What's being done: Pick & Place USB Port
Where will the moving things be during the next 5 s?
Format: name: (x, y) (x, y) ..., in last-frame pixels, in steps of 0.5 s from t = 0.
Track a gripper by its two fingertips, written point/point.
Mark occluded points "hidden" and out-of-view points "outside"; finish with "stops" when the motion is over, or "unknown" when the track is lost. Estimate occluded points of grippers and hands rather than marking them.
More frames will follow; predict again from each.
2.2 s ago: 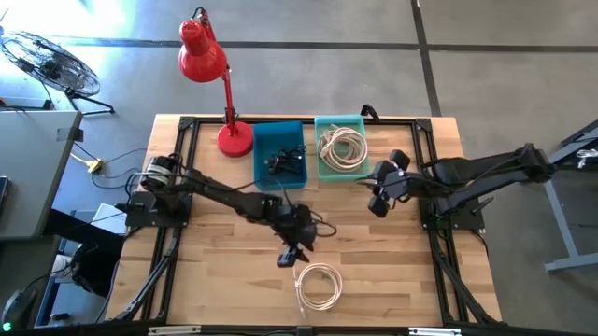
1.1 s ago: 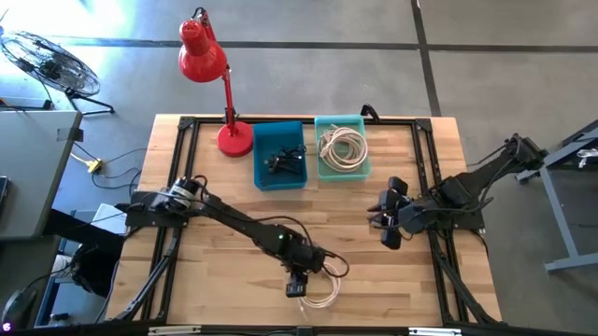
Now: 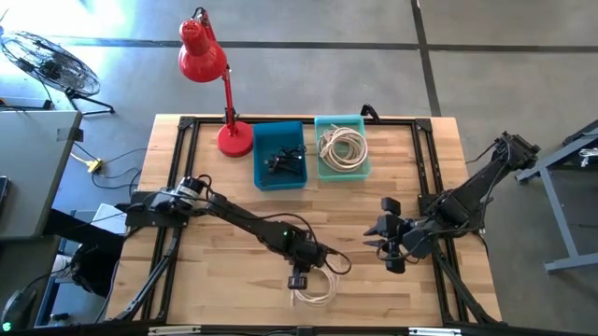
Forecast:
white coiled cable: (316, 284) (312, 278) (307, 272) stops
robot's left gripper: (305, 266)/(305, 266) (304, 261)/(304, 261) (306, 253)/(306, 253) (305, 254)/(305, 254) (306, 251)/(304, 256) (300, 236)/(296, 248) (300, 239)/(296, 251) (300, 241)/(295, 253) (304, 243)/(293, 249) (303, 250)/(291, 251) (301, 265)/(288, 264)

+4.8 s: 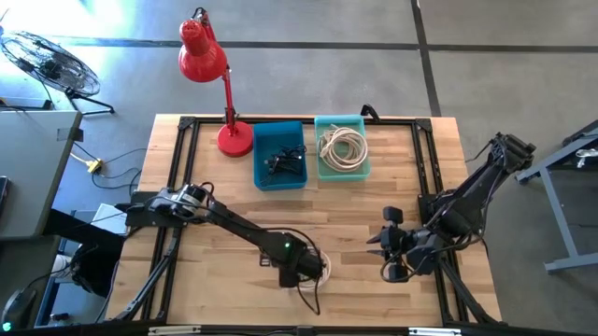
white coiled cable: (308, 271) (311, 273) (320, 256) (310, 227) (300, 198) (295, 183) (298, 190) (300, 197) (303, 202) stops
robot's left gripper: (300, 260)/(288, 259) (296, 266)/(286, 265) (304, 257)/(302, 258) (314, 230)/(311, 231) (291, 199)/(290, 201) (286, 210)/(285, 213) (286, 235)/(284, 238) (282, 227)/(280, 230) (289, 218)/(286, 221) (289, 218)/(286, 221) (293, 220)/(290, 223)
robot's right gripper: (368, 251)/(367, 244) (368, 251)/(367, 245) (367, 250)/(366, 243) (369, 270)/(368, 263) (339, 259)/(338, 252) (334, 250)/(336, 236) (328, 226)/(331, 217) (323, 221)/(325, 217) (324, 204)/(327, 200) (330, 196)/(333, 191) (320, 205)/(324, 201)

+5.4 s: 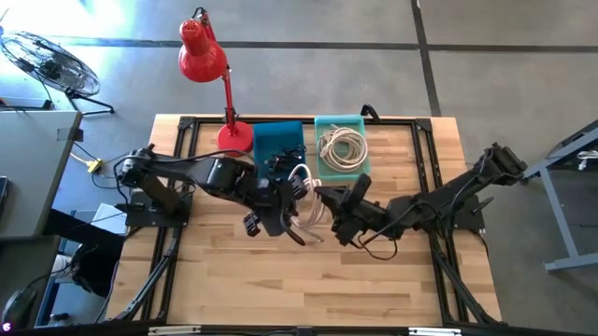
white coiled cable: (306, 199) (312, 186) (326, 161) (338, 142) (342, 145) stops
robot's left gripper: (296, 215)/(293, 217) (297, 197)/(293, 203) (282, 182)/(279, 189) (247, 174)/(247, 181) (235, 170)/(235, 178) (235, 173)/(235, 181) (235, 176)/(235, 184) (235, 174)/(235, 183) (235, 174)/(235, 182) (236, 173)/(235, 181) (233, 165)/(231, 172)
robot's right gripper: (315, 191)/(316, 188) (322, 179)/(322, 179) (332, 160)/(332, 160) (352, 120)/(352, 119) (357, 128)/(358, 127) (360, 131)/(360, 131) (359, 136)/(360, 135) (358, 137)/(360, 135) (357, 136)/(366, 126) (361, 131)/(368, 118) (377, 141)/(380, 131)

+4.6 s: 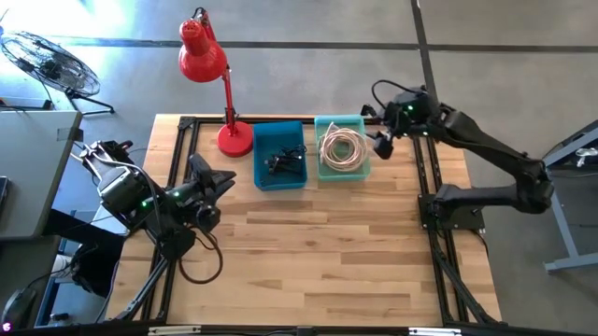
robot's left gripper: (236, 173)/(235, 180) (231, 160)/(229, 166) (215, 152)/(215, 152) (221, 172)/(221, 172) (232, 198)/(232, 198) (238, 212)/(238, 212) (241, 216)/(241, 216) (241, 216)/(241, 216) (243, 208)/(243, 208) (247, 196)/(247, 196) (247, 195)/(247, 195)
robot's right gripper: (364, 133)/(371, 120) (378, 141)/(379, 135) (382, 145)/(382, 145) (402, 159)/(402, 159) (392, 171)/(392, 171) (379, 179)/(379, 179) (376, 189)/(376, 189) (374, 196)/(374, 196) (371, 191)/(371, 191) (371, 186)/(371, 186) (373, 182)/(373, 182)

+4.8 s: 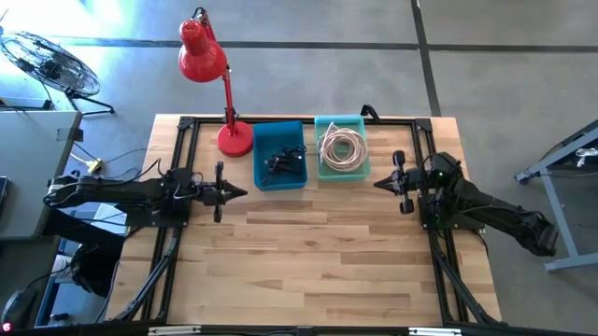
robot's left gripper: (247, 194)/(247, 194) (247, 195)/(247, 195) (247, 195)/(247, 195) (247, 197)/(247, 197) (247, 195)/(247, 195) (247, 195)/(247, 195) (247, 195)/(247, 195) (247, 191)/(247, 191) (244, 191)/(244, 191) (241, 186)/(241, 186) (237, 177)/(237, 177)
robot's right gripper: (374, 185)/(374, 185) (372, 179)/(372, 179) (368, 191)/(368, 191) (371, 195)/(371, 195) (378, 196)/(378, 196) (377, 197)/(377, 197) (375, 189)/(375, 189) (375, 184)/(375, 184) stops

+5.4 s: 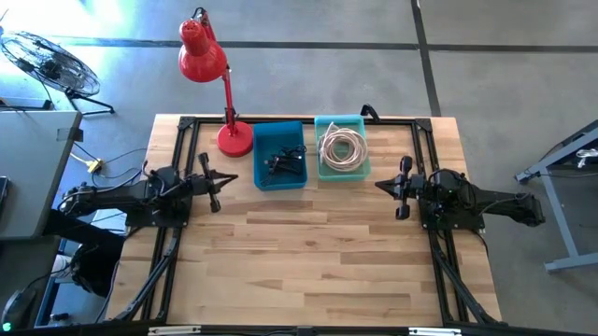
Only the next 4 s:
robot's left gripper: (238, 177)/(238, 177) (237, 197)/(237, 197) (234, 201)/(234, 201) (233, 205)/(233, 205) (234, 200)/(234, 200) stops

